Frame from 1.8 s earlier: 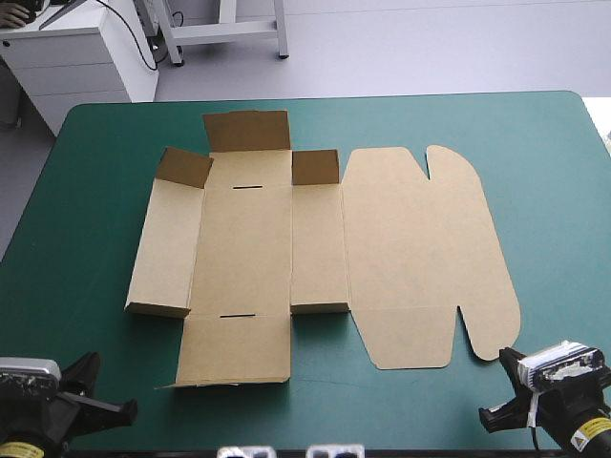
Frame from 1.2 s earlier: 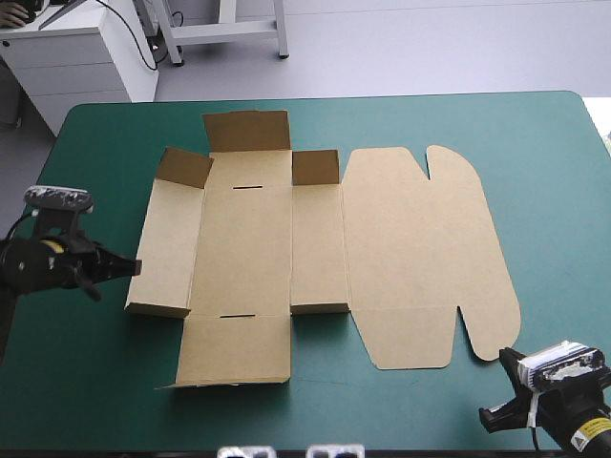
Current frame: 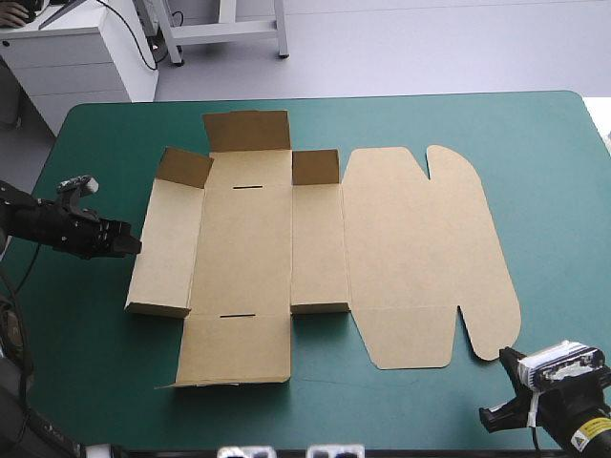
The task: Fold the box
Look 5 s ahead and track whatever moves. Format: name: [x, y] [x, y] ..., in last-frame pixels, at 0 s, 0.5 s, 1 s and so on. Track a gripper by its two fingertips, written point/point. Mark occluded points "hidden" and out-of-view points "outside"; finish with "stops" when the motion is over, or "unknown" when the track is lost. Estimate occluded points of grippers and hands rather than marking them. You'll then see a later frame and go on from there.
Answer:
brown cardboard box: [323, 250] [327, 248] [332, 247] [337, 245] [342, 253] [347, 260] [340, 274] [331, 290] [323, 296] [315, 300] [307, 303]
left gripper: [141, 245]/[140, 251] [160, 252]/[157, 256] [178, 258]/[173, 261] [197, 264]/[189, 266] [207, 235]/[198, 234] [217, 205]/[207, 203] [242, 198]/[236, 183] [270, 196]/[269, 167] [268, 202]/[268, 171] [260, 209]/[259, 179] [253, 216]/[251, 187]
right gripper: [500, 351]/[507, 348] [501, 351]/[507, 348] [501, 351]/[508, 348] [501, 350]/[508, 347] [501, 350]/[508, 347] [501, 350]/[508, 347] [503, 347]/[509, 344] [505, 343]/[511, 340] [507, 328]/[514, 325] [510, 311]/[517, 308] [511, 291]/[517, 288]

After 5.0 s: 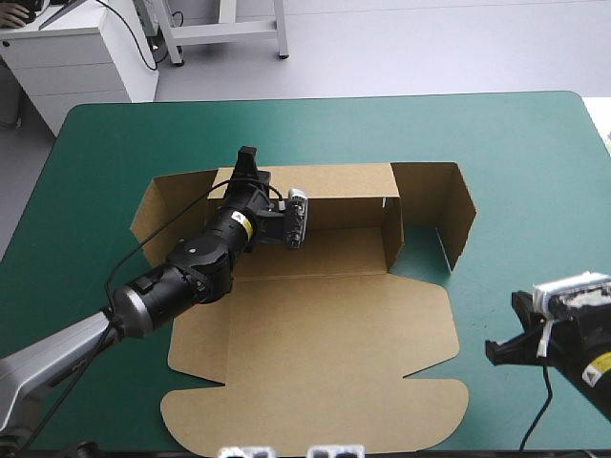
brown cardboard box: [307, 303] [307, 303] [306, 303] [306, 303] [304, 302] [304, 305] [300, 306] [296, 306] stops
left gripper: [253, 217]/[251, 187] [249, 215]/[246, 184] [246, 214]/[243, 181] [244, 214]/[242, 179] [246, 209]/[244, 175] [248, 214]/[246, 178] [248, 215]/[246, 180] stops
right gripper: [513, 295]/[519, 292] [477, 221]/[484, 217] [448, 182]/[455, 180] [424, 167]/[431, 166] [413, 195]/[421, 195] [391, 235]/[399, 230] [390, 238]/[398, 234] [389, 242]/[396, 237] [387, 245]/[394, 240] [374, 243]/[384, 238] [372, 240]/[388, 232]

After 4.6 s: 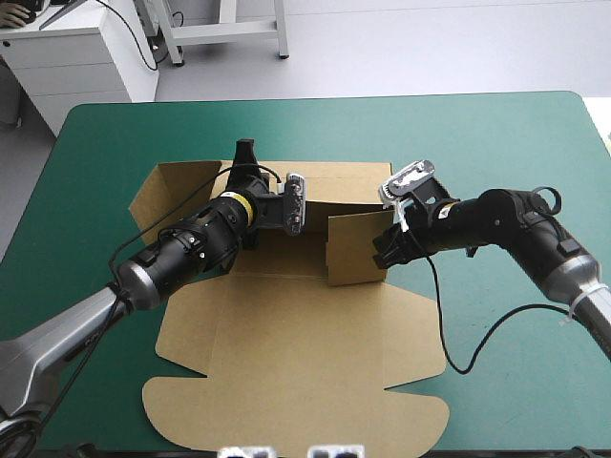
brown cardboard box: [293, 305] [294, 307] [308, 306] [323, 303] [327, 301] [329, 300] [330, 300] [333, 303] [327, 304] [318, 301] [318, 286]
left gripper: [249, 216]/[247, 182] [251, 220]/[247, 184] [252, 221]/[247, 184] [252, 221]/[246, 184] [252, 222]/[246, 185] [253, 224]/[246, 186] [253, 226]/[247, 187] [261, 254]/[250, 209] [259, 267]/[248, 218] [258, 267]/[250, 212] [261, 258]/[256, 195]
right gripper: [373, 242]/[384, 238] [372, 240]/[389, 231] [371, 233]/[396, 222] [372, 223]/[398, 214] [374, 219]/[396, 211] [375, 217]/[395, 211] [377, 216]/[394, 210] [373, 213]/[388, 206] [368, 211]/[383, 204] [364, 208]/[379, 201] [371, 197]/[385, 191]

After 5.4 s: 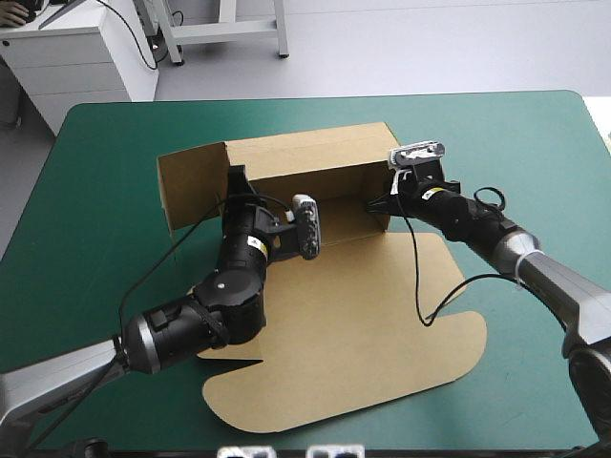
brown cardboard box: [325, 275] [351, 278] [373, 279] [368, 273] [365, 244] [383, 291] [394, 311] [394, 312] [392, 310] [391, 309] [385, 280]
left gripper: [247, 242]/[239, 179] [197, 211]/[184, 169] [152, 185]/[139, 163] [139, 184]/[144, 176] [138, 227]/[141, 225] [129, 259]/[134, 260] [130, 266]/[136, 268] [131, 267]/[137, 268] [132, 267]/[138, 269] [132, 267]/[138, 269] [131, 261]/[137, 263]
right gripper: [384, 189]/[396, 185] [407, 183]/[419, 179] [425, 177]/[436, 173] [417, 168]/[429, 165] [400, 150]/[413, 147] [415, 186]/[431, 182] [424, 193]/[448, 186] [422, 201]/[447, 193] [418, 212]/[441, 203] [423, 210]/[438, 204] [430, 174]/[442, 170]

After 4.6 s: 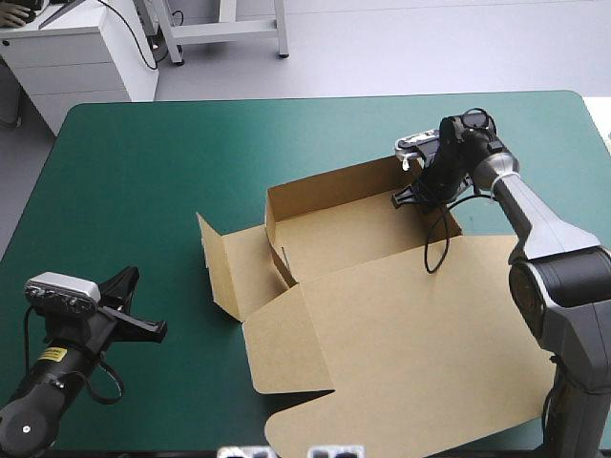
brown cardboard box: [391, 309] [383, 273] [374, 236] [369, 227] [367, 226] [355, 227] [365, 230] [386, 240] [378, 244] [370, 247] [361, 251]
left gripper: [132, 267]/[138, 269] [130, 259]/[137, 261] [129, 251]/[135, 253] [124, 198]/[126, 193] [129, 196]/[126, 190] [174, 187]/[173, 182] [232, 169]/[231, 164] [250, 162]/[249, 157] [249, 163]/[242, 160] [248, 164]/[235, 163] [247, 165]/[227, 166]
right gripper: [425, 209]/[437, 204] [432, 165]/[444, 161] [439, 121]/[450, 117] [441, 108]/[452, 104] [443, 105]/[454, 101] [434, 105]/[446, 101] [431, 109]/[442, 105] [420, 123]/[432, 119] [410, 126]/[422, 121] [400, 128]/[411, 124] [390, 131]/[401, 126]

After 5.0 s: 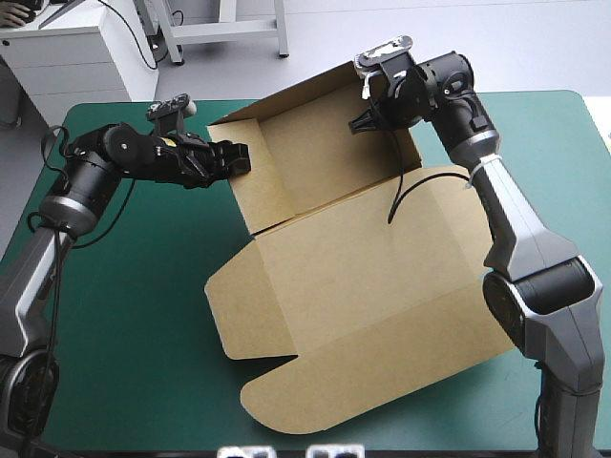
brown cardboard box: [361, 251] [350, 259] [339, 267] [331, 270] [330, 265] [335, 269] [341, 270] [344, 263] [345, 256] [345, 249] [346, 247]
left gripper: [247, 165]/[227, 166] [245, 173]/[226, 174] [244, 180]/[224, 181] [243, 186]/[226, 187] [246, 189]/[231, 190] [252, 195]/[228, 192] [257, 179]/[236, 179] [259, 183]/[238, 182] [260, 172]/[237, 174] [261, 162]/[236, 165] [219, 159]/[193, 160]
right gripper: [390, 131]/[401, 126] [383, 145]/[394, 141] [376, 160]/[388, 156] [373, 171]/[385, 168] [374, 177]/[389, 174] [366, 178]/[394, 171] [373, 167]/[400, 160] [375, 169]/[400, 163] [376, 158]/[403, 151] [378, 146]/[406, 140] [405, 123]/[433, 116]

